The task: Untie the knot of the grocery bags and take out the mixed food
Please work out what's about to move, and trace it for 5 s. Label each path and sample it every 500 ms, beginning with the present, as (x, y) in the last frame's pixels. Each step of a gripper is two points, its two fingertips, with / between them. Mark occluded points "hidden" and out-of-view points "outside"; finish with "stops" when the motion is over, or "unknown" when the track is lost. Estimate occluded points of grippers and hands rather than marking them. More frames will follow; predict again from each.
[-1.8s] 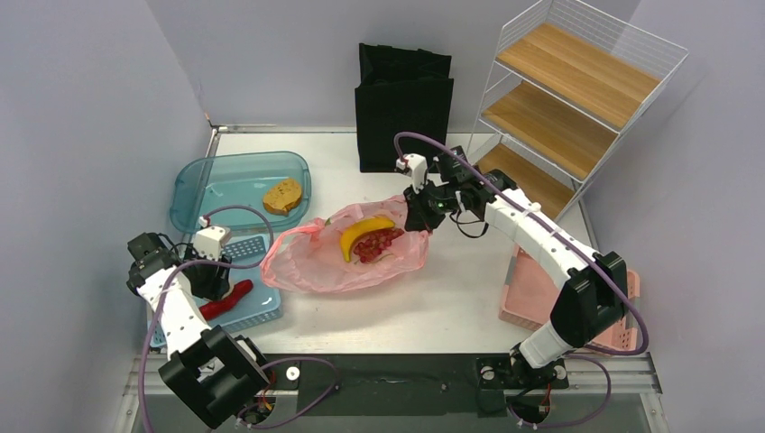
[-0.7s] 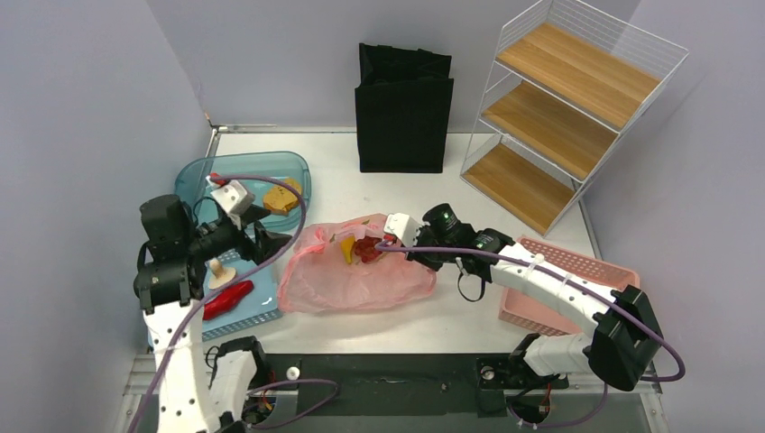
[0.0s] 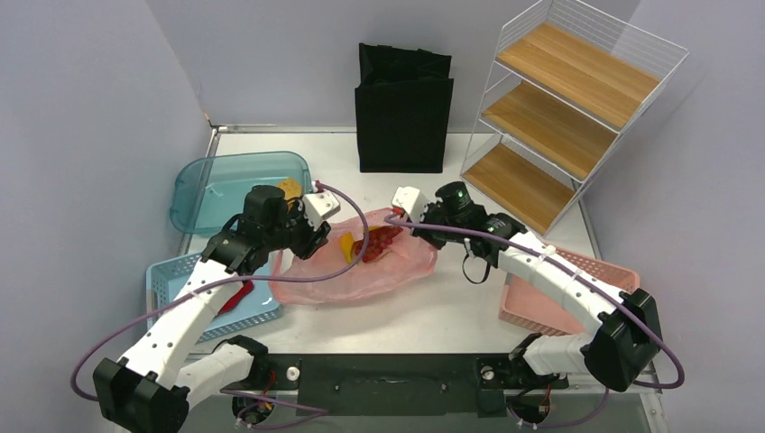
yellow banana: (357, 239) (370, 254) (377, 263) (372, 258) (372, 258) (372, 260) (369, 262) hidden hidden hidden (362, 272)
bunch of red grapes: (377, 244) (383, 262) (387, 274) (383, 268) (384, 266) (384, 268) hidden hidden (382, 279) (385, 277) (389, 275)
robot's left gripper: (319, 228)/(327, 240) (330, 228)/(331, 230) (323, 224)/(325, 225) (311, 226)/(312, 227) (312, 220)/(313, 220) (312, 218)/(314, 218) (313, 232)/(315, 232) (316, 237)/(318, 237) (319, 237)/(320, 238) (320, 236)/(321, 236) (318, 229)/(319, 230)
robot's right gripper: (417, 231)/(418, 229) (397, 226)/(405, 204) (386, 224)/(389, 213) (405, 203)/(408, 193) (386, 195)/(404, 158) (365, 250)/(365, 246) (402, 293)/(396, 276) (376, 262)/(372, 243) (376, 269)/(368, 242) (375, 267)/(367, 250) (369, 260)/(364, 249)

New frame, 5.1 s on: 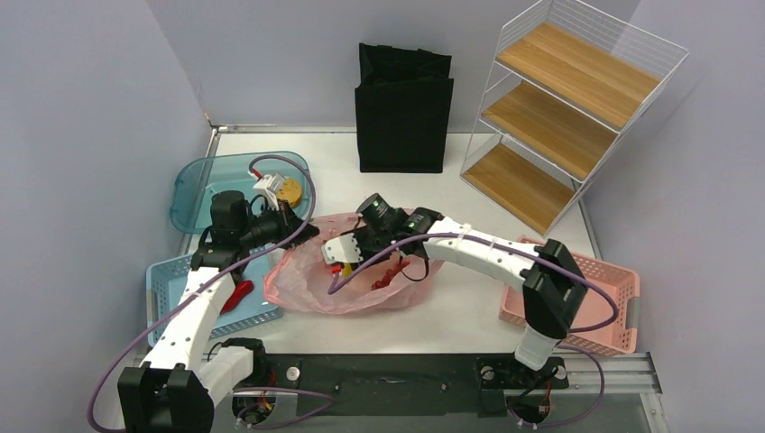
yellow banana: (355, 264) (335, 235) (352, 136) (480, 157) (542, 257) (549, 289) (549, 289) (549, 289) hidden hidden (555, 291)
robot's left gripper: (317, 229)/(319, 229) (314, 226)/(315, 226) (313, 226)/(315, 226) (313, 225)/(314, 225) (313, 225)/(315, 225) (314, 224)/(315, 224) (319, 225)/(321, 225) (321, 226)/(322, 226) (321, 226)/(323, 227) (321, 232)/(322, 234) (319, 250)/(320, 252)
robot's right gripper: (365, 254)/(360, 242) (337, 234)/(338, 219) (340, 132)/(349, 119) (464, 124)/(477, 116) (553, 277)/(564, 269) (542, 283)/(570, 262) (481, 184)/(513, 154) (381, 228)/(383, 215) (393, 275)/(392, 265) (393, 294)/(386, 264) (384, 289)/(376, 260)

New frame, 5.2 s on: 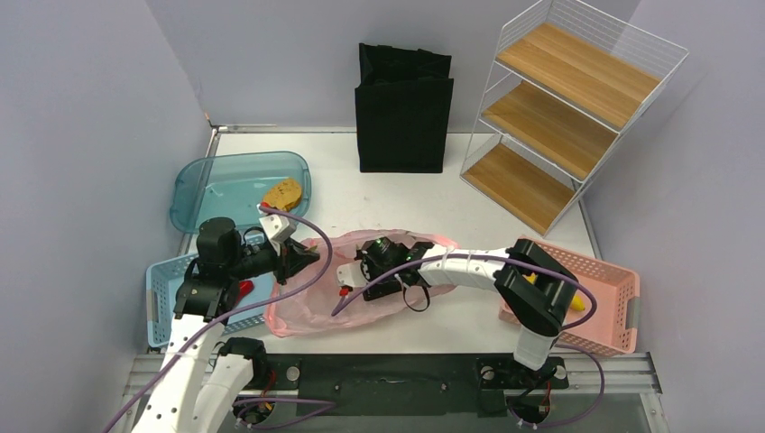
pink plastic bag: (356, 281) (354, 275) (355, 268) (357, 265) (360, 259) (362, 252) (362, 253) (366, 254) (366, 253) (357, 242) (347, 208)
bunch of red grapes: hidden hidden (352, 268) (346, 248) (375, 201) (453, 158) (520, 151) hidden (527, 279) (548, 274) (563, 280)
robot's left gripper: (319, 254)/(320, 255) (314, 245)/(316, 246) (315, 237)/(316, 238) (311, 234)/(313, 234) (309, 233)/(311, 234) (310, 236)/(311, 236) (310, 236)/(312, 236) (319, 229)/(320, 229) (323, 223)/(325, 224) (322, 203)/(324, 204) (319, 150)/(321, 151)
robot's right gripper: (384, 281)/(377, 257) (371, 264)/(371, 262) (356, 251)/(356, 248) (348, 230)/(348, 227) (372, 168)/(373, 165) (477, 104)/(480, 102) (554, 150)/(558, 149) (558, 247)/(561, 246) (558, 273)/(560, 272) (594, 306)/(610, 299) (564, 270)/(596, 255)

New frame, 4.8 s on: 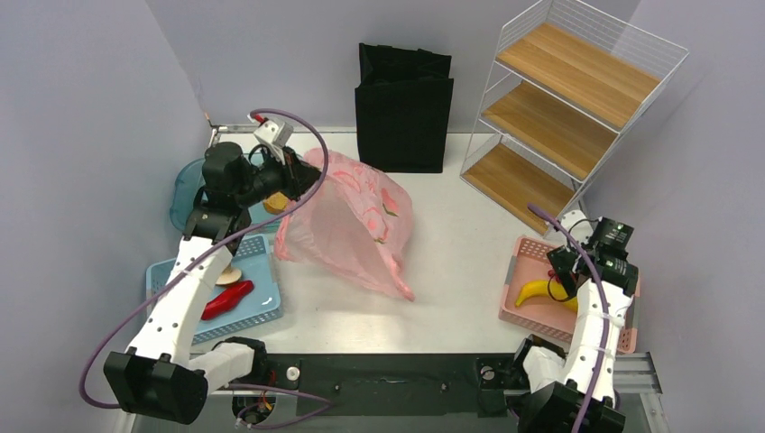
pink plastic bag: (350, 220) (340, 183) (332, 180) (330, 192) (329, 195) (327, 194) (307, 160) (310, 163) (317, 176) (322, 186) (333, 192)
bunch of red grapes: (562, 280) (567, 279) (579, 284) stops
robot's left gripper: (323, 169)/(324, 170) (317, 128)/(319, 129) (305, 127)/(307, 128) (304, 140)/(306, 142) (305, 150)/(307, 151) (294, 146)/(296, 147) (277, 114)/(279, 115) (278, 110)/(280, 111) (280, 119)/(283, 120) (286, 120)/(288, 122) (323, 90)/(343, 110)
robot's right gripper: (574, 283)/(607, 268) (507, 230)/(534, 208) (430, 140)/(456, 110) (401, 104)/(420, 71) (400, 110)/(410, 78) (405, 136)/(405, 134) (405, 129)/(409, 110) (399, 112)/(407, 83) (406, 126)/(405, 112) (409, 143)/(409, 138) (422, 99)/(438, 79)

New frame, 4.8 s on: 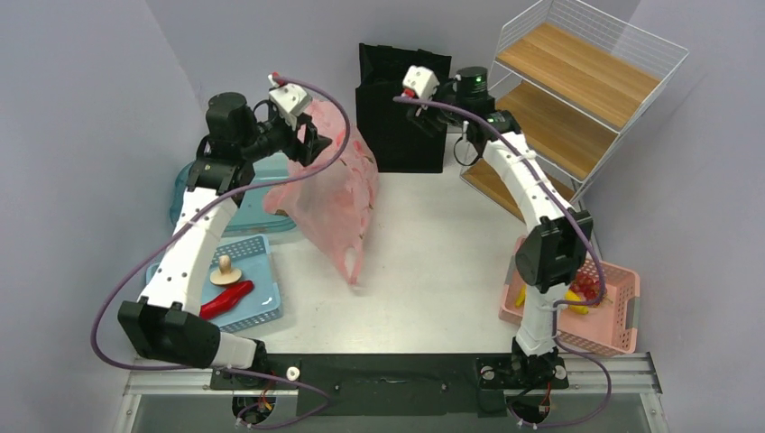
pink plastic bag: (330, 191) (340, 193) (330, 220) (318, 248) (312, 261) (309, 266) (306, 263) (289, 185) (316, 122) (361, 109) (411, 108)
black fabric bag: (404, 109) (404, 110) (400, 133) (397, 163) (402, 203) (402, 215) (399, 216) (402, 221) stops
robot's left gripper: (312, 118)/(332, 139) (353, 73)/(373, 88) (378, 116)/(379, 117) (381, 163)/(382, 165) (377, 192)/(378, 207) (298, 180)/(313, 203) (316, 239)/(318, 242) (262, 110)/(264, 111) (305, 55)/(308, 56) (345, 46)/(362, 52) (340, 91)/(355, 118)
robot's right gripper: (414, 118)/(424, 98) (427, 119)/(448, 100) (438, 122)/(459, 99) (434, 161)/(445, 127) (426, 196)/(426, 185) (432, 214)/(432, 210) (431, 219)/(431, 216) (441, 239)/(441, 236) (443, 244)/(443, 241) (442, 243)/(442, 240) (426, 245)/(427, 241)

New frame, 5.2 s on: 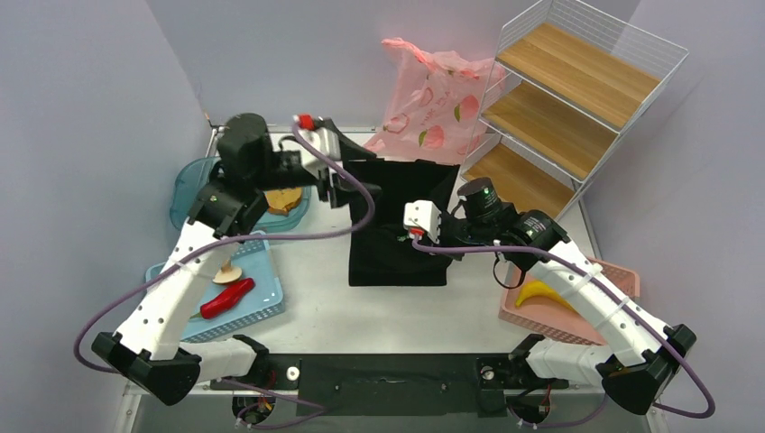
black fabric bag: (400, 222) (398, 228) (400, 234) (403, 242) (406, 259) (407, 255) (408, 244) (410, 232) (405, 225) stops
green snack packet: hidden (393, 242) (392, 246) (389, 252) (393, 255) hidden hidden (399, 251) (396, 211) (401, 203) (400, 238)
robot's left gripper: (376, 155)/(381, 184) (378, 248)/(377, 259) (370, 284)/(367, 293) (370, 295)/(366, 304) (363, 311)/(360, 315) (365, 305)/(364, 309) (369, 297)/(369, 300) (369, 276)/(369, 280) (369, 232)/(370, 252) (365, 180)/(363, 208) (394, 209)/(379, 232)
robot's right gripper: (422, 248)/(422, 245) (422, 270)/(422, 260) (402, 250)/(410, 223) (408, 281)/(410, 257) (427, 291)/(425, 257) (409, 262)/(412, 231) (416, 262)/(416, 237) (411, 241)/(411, 237) (406, 211)/(407, 207) (407, 210)/(407, 206) (406, 243)/(406, 238)

